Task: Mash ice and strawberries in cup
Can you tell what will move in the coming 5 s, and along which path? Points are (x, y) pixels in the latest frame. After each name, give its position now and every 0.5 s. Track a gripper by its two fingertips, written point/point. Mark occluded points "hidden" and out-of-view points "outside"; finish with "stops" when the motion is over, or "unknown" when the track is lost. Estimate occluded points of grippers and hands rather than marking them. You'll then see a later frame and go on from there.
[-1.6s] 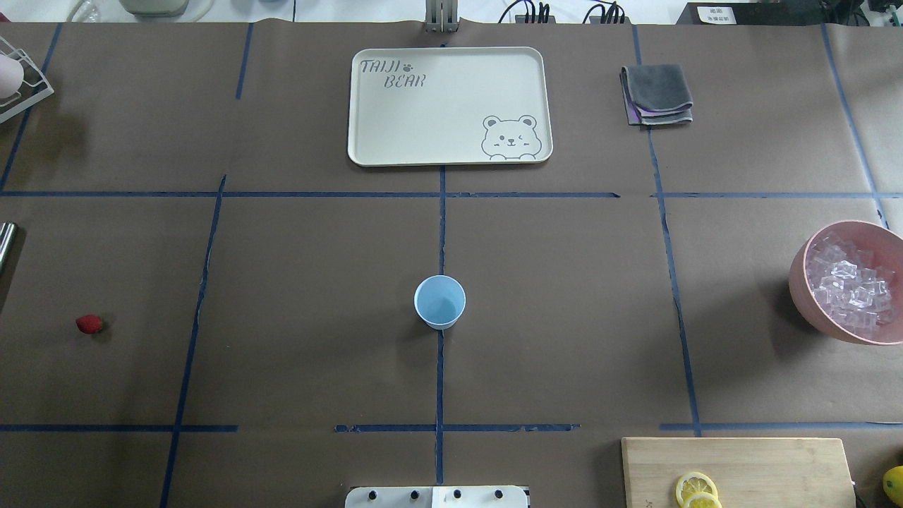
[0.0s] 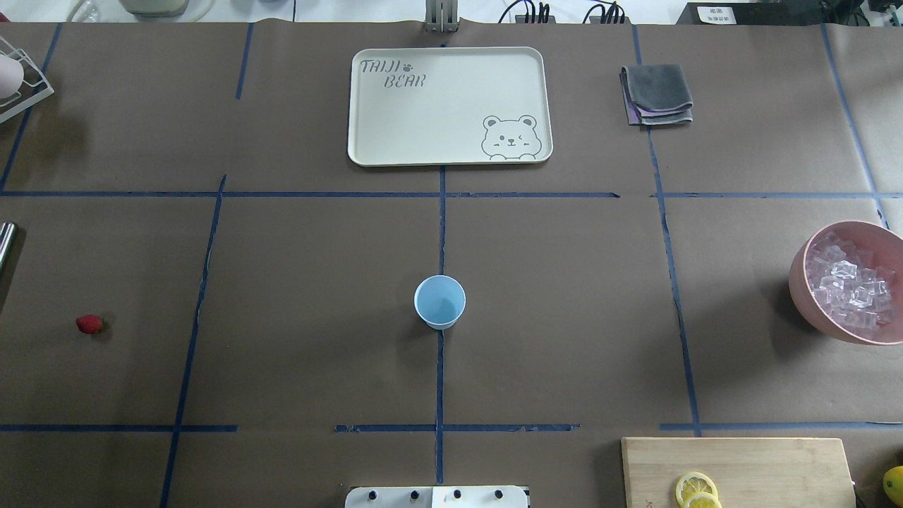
clear ice cube: (844, 271) (844, 271) (844, 271) (844, 271) (844, 271) (844, 271) (844, 271) (843, 271) (839, 272) (838, 271) (849, 241)
robot's right gripper: outside outside (863, 237)/outside (839, 258)/(874, 229) (832, 272)/(862, 246) (832, 277)/(858, 255) (833, 281)/(857, 261) (834, 283)/(858, 263) (837, 285)/(860, 266) (843, 280)/(852, 272) (861, 270)/(870, 263)

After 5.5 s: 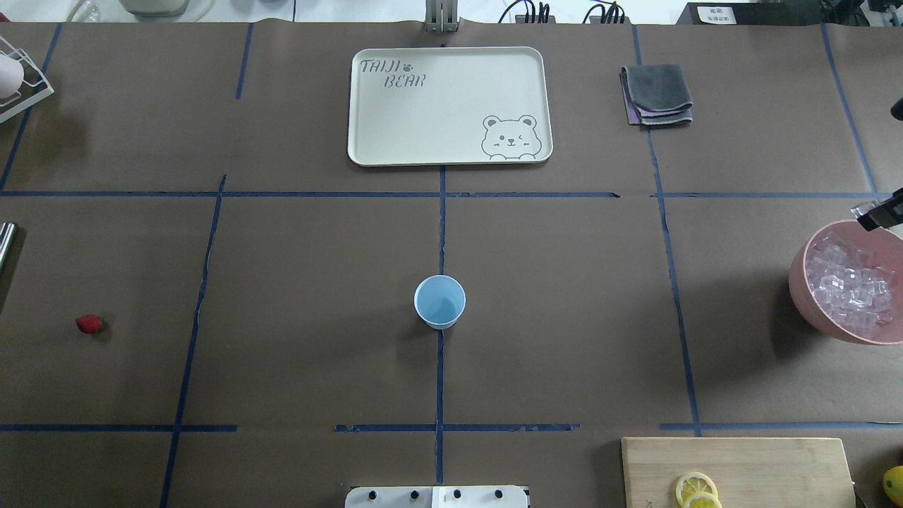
clear ice cube: (861, 210) (683, 231) (511, 251) hidden hidden hidden hidden hidden (443, 306) stops
robot's right gripper: (860, 222)/(872, 215) (717, 198)/(731, 196) (520, 270)/(535, 271) (437, 313)/(452, 314) (431, 311)/(445, 313) (433, 312)/(447, 312) (419, 310)/(458, 312) (410, 304)/(468, 307) (466, 259)/(529, 268) (596, 222)/(659, 238) (710, 218)/(774, 236)

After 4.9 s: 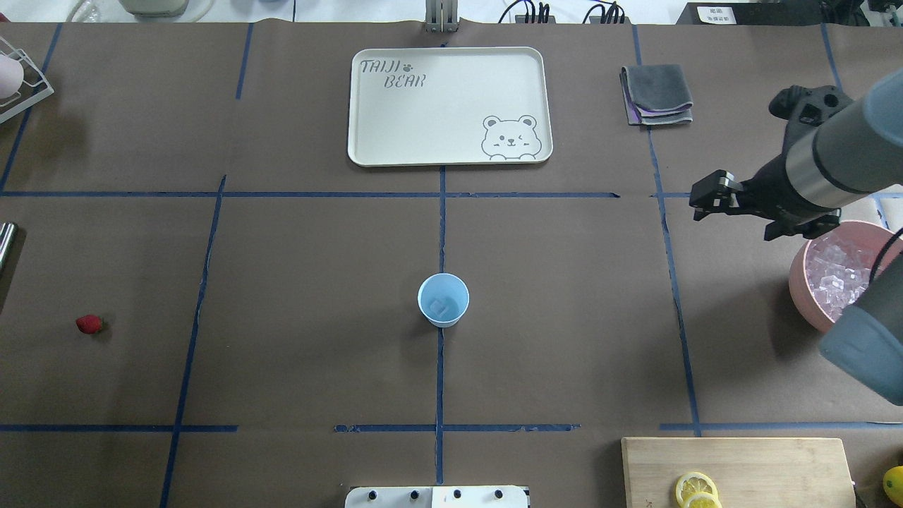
robot's right gripper: (698, 216)/(762, 234) (785, 249)/(845, 269) (818, 277)/(875, 296) (828, 284)/(879, 300) (842, 290)/(888, 305) (841, 286)/(886, 300) (841, 287)/(885, 301) (842, 289)/(886, 303) stops

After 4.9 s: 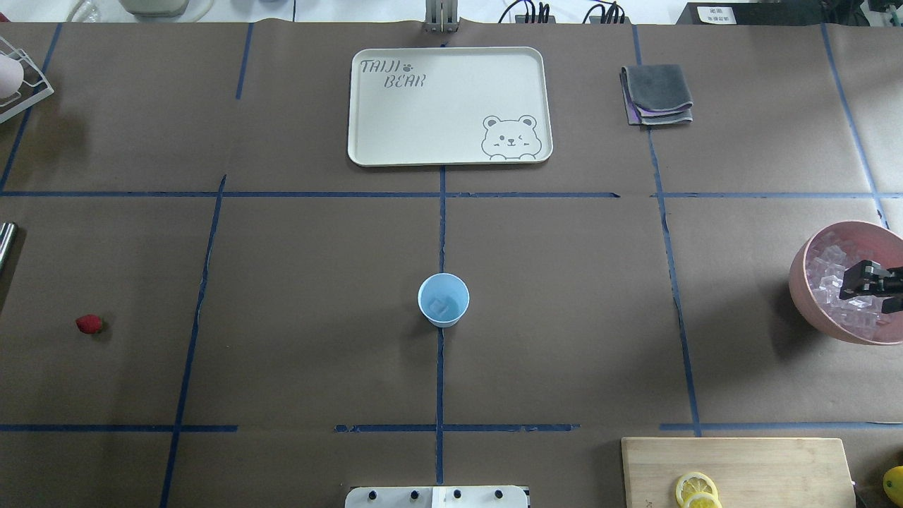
clear ice cube: (854, 301) (850, 291) (845, 281) (841, 271) (702, 274) (547, 278) (449, 281) hidden hidden hidden (440, 301)
robot's right gripper: (842, 294)/(884, 307) (852, 298)/(867, 303) (849, 294)/(865, 300) (838, 267)/(855, 273) (674, 239)/(691, 242) (519, 269)/(536, 269) (442, 279)/(458, 278) (432, 290)/(448, 289) (431, 299)/(449, 299) (417, 299)/(463, 297) (465, 254)/(528, 252)

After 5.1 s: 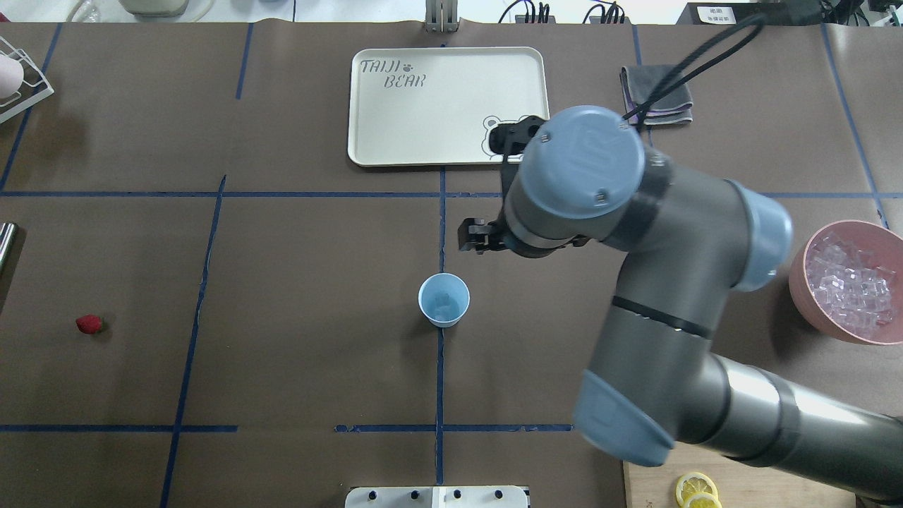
robot's right gripper: (484, 247)/(548, 244) (626, 219)/(693, 212) (778, 229)/(842, 215) (858, 263)/outside (867, 276)/outside (869, 289)/outside (862, 297)/(902, 284) (856, 295)/(891, 283) (859, 298)/(892, 287) (861, 299)/(888, 290) (864, 294)/(877, 290)

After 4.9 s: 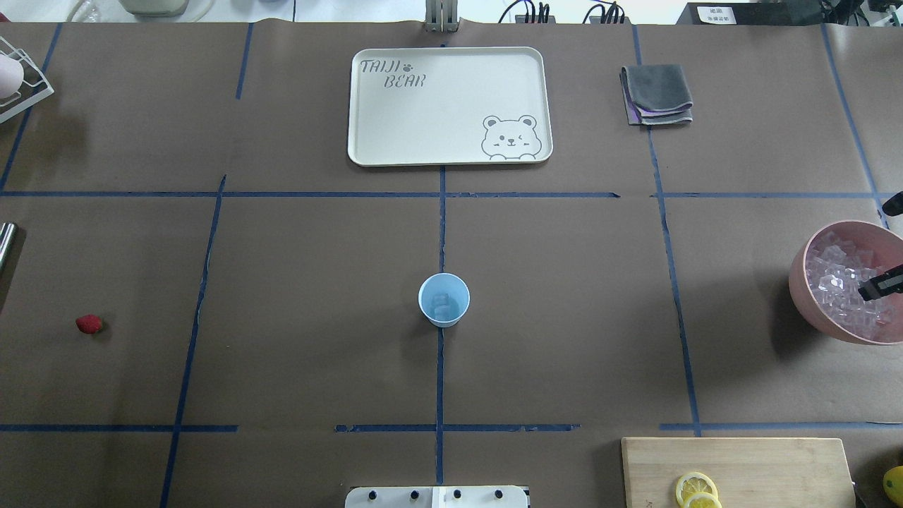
clear ice cube: (861, 286) (856, 269) (758, 226) (573, 261) hidden hidden hidden hidden (435, 308) stops
robot's right gripper: (864, 295)/(877, 290) (862, 280)/(875, 275) (766, 228)/(780, 223) (581, 271)/(596, 268) (465, 314)/(481, 312) (442, 310)/(457, 307) (441, 308)/(456, 306) (435, 304)/(451, 302) (424, 304)/(460, 299) (434, 277)/(495, 271) (548, 217)/(610, 206)

